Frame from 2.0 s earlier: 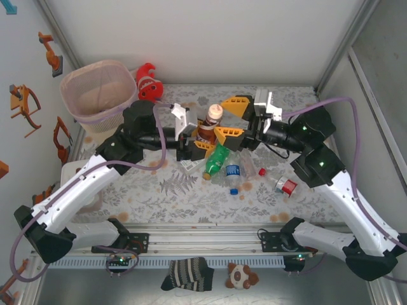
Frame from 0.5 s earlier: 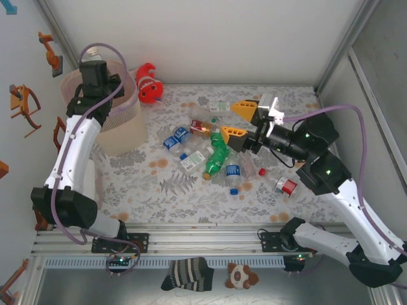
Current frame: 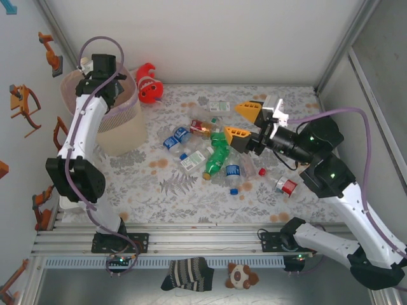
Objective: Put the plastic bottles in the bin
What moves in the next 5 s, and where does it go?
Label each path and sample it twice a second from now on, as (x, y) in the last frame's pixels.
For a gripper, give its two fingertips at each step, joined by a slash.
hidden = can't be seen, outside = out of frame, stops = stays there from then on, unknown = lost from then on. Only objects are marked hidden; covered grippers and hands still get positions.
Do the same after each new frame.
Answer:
brown drink bottle with cream cap: (95, 79) hidden hidden hidden hidden hidden hidden hidden hidden (102, 114) (102, 114)
robot's left gripper: (98, 93)/(110, 87) (98, 112)/(106, 104) (101, 123)/(108, 114) (106, 124)/(114, 112) (105, 120)/(115, 103) (105, 113)/(113, 94) (105, 103)/(114, 85) (114, 93)/(126, 81) (127, 75)/(142, 79) (160, 99)/(171, 108) (167, 109)/(178, 119)
robot's right gripper: (226, 128)/(235, 109) (234, 132)/(244, 114) (239, 133)/(250, 115) (237, 132)/(248, 115) (237, 132)/(248, 114) (234, 129)/(246, 113) (234, 123)/(249, 112) (242, 124)/(260, 118) (256, 128)/(272, 128) (258, 147)/(273, 151) (267, 163)/(280, 177)

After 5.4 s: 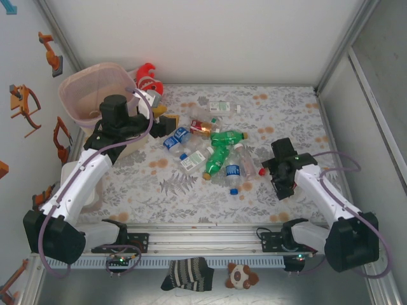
clear bottle with red label and cap: (282, 184) (284, 179) (285, 176) (286, 180) (287, 179) (290, 165) (270, 146) (247, 134) (229, 132) (224, 132) (215, 130)
robot's left gripper: (167, 109)/(178, 119) (167, 111)/(178, 121) (166, 112)/(178, 122) (168, 113)/(179, 123) (169, 111)/(181, 121) (176, 111)/(187, 121) (189, 112)/(197, 126) (214, 124)/(216, 142) (229, 136)/(227, 154) (229, 140)/(227, 153) (220, 134)/(220, 148)
robot's right gripper: (267, 170)/(277, 192) (272, 168)/(281, 189) (282, 166)/(289, 187) (285, 173)/(292, 191) (287, 174)/(293, 186) (291, 153)/(299, 164) (271, 130)/(279, 133) (237, 131)/(242, 124) (218, 134)/(221, 123) (214, 136)/(217, 125) (223, 139)/(232, 119)

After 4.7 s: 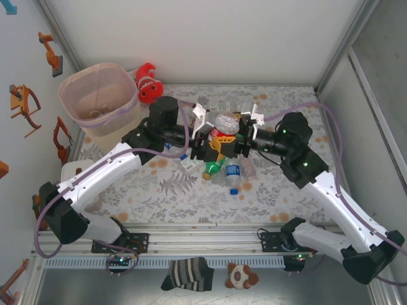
brown drink bottle with cream cap: (102, 114) (102, 114) (102, 114) hidden (102, 114) hidden hidden hidden hidden (93, 112) (93, 112)
clear bottle with red label and cap: (224, 132) (208, 121) (178, 94) (131, 73) (95, 69) hidden hidden hidden hidden (109, 107) (109, 107)
robot's left gripper: (228, 140)/(227, 154) (214, 126)/(215, 140) (180, 101)/(190, 110) (123, 80)/(137, 82) (91, 78)/(105, 74) (88, 95)/(99, 88) (96, 103)/(106, 96) (103, 108)/(111, 100) (109, 118)/(116, 110) (105, 113)/(117, 100) (101, 101)/(114, 87)
robot's right gripper: (213, 139)/(218, 123) (225, 138)/(235, 119) (225, 136)/(237, 118) (225, 136)/(237, 119) (226, 136)/(238, 120) (227, 137)/(239, 121) (229, 138)/(242, 122) (231, 139)/(244, 123) stops

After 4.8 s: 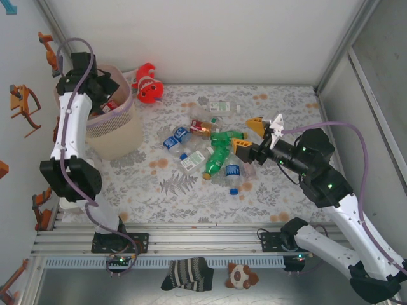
clear square bottle with white cap: (245, 161) (245, 161) (245, 161) (245, 161) (245, 161) (245, 161) (245, 161) (245, 161) (248, 155) (233, 136) (219, 121)
robot's left gripper: (100, 103)/(112, 89) (110, 101)/(124, 90) (119, 90)/(133, 87) (155, 108)/(166, 112) (173, 117)/(182, 122) (175, 117)/(184, 121) (175, 117)/(184, 121) (175, 118)/(185, 121) (177, 115)/(186, 120) (183, 109)/(192, 118) (195, 108)/(199, 127)
robot's right gripper: (233, 139)/(246, 124) (229, 138)/(243, 126) (227, 135)/(242, 129) (229, 142)/(244, 142) (236, 144)/(250, 142) (237, 150)/(249, 148) (237, 153)/(248, 151) (238, 152)/(247, 151) (242, 145)/(251, 143) (234, 119)/(241, 118) (220, 113)/(224, 106)

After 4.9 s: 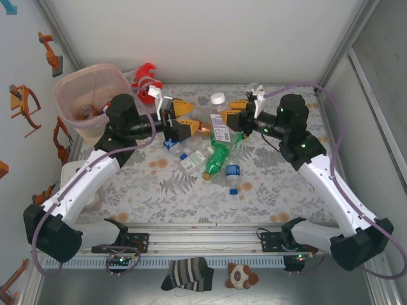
clear square bottle with white cap: (221, 120) (208, 125) (206, 127) (206, 128) (191, 114) (137, 85) (98, 70) (84, 75) hidden hidden hidden
robot's left gripper: (193, 109)/(198, 126) (203, 112)/(204, 134) (206, 123)/(205, 138) (206, 127)/(204, 138) (191, 112)/(194, 122) (133, 83)/(143, 87) (91, 73)/(102, 71) (71, 87)/(80, 83) (73, 104)/(81, 100) (83, 120)/(90, 117) (83, 122)/(90, 118)
robot's right gripper: (222, 113)/(227, 107) (212, 121)/(214, 111) (212, 126)/(212, 115) (211, 129)/(212, 116) (221, 129)/(226, 111) (220, 128)/(226, 111) (219, 127)/(225, 111) (219, 127)/(226, 111) (216, 128)/(223, 113) stops

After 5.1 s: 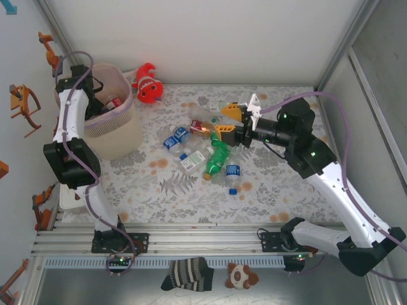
clear bottle with red label and cap: (113, 104) (113, 97) (113, 98) (113, 98) (113, 98) (113, 98) (115, 100) (123, 101) (124, 101) hidden hidden
robot's left gripper: (86, 121)/(92, 116) (93, 128)/(100, 120) (94, 126)/(103, 114) (91, 116)/(102, 100) (106, 94)/(116, 80) (123, 90)/(135, 80) (132, 95)/(143, 86) (133, 97)/(145, 89) (121, 86)/(137, 80) (134, 94)/(150, 91) (138, 100)/(153, 98)
robot's right gripper: (215, 127)/(221, 113) (217, 131)/(224, 116) (219, 130)/(226, 116) (219, 130)/(226, 115) (219, 129)/(226, 115) (218, 130)/(225, 116) (218, 131)/(225, 117) (217, 131)/(224, 117) (217, 120)/(227, 111) (221, 125)/(232, 121) (226, 156)/(239, 156)

